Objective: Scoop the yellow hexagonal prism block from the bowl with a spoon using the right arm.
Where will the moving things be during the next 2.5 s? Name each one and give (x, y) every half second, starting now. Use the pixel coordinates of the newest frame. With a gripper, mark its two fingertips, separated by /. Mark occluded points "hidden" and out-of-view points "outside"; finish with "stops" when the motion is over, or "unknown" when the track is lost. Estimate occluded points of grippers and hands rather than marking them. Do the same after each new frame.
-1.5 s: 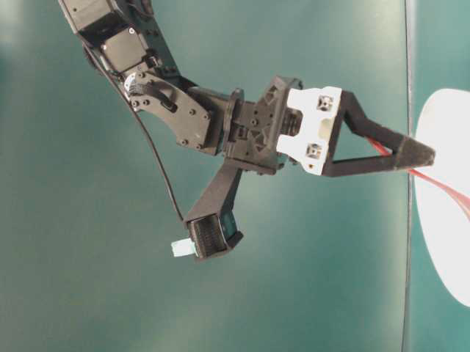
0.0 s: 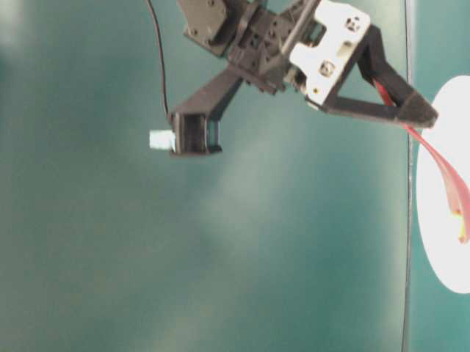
red spoon: (444, 167) (412, 152) (364, 156) (326, 158) (292, 159) (264, 159)
yellow hexagonal block: (459, 224) (412, 198) (360, 201) (321, 202) (287, 200) (258, 198)
robot's right gripper: (432, 126)/(418, 127) (400, 99)/(389, 101) (361, 103)/(354, 105) (293, 115)/(292, 117) (250, 107)/(252, 112) (249, 101)/(250, 107)

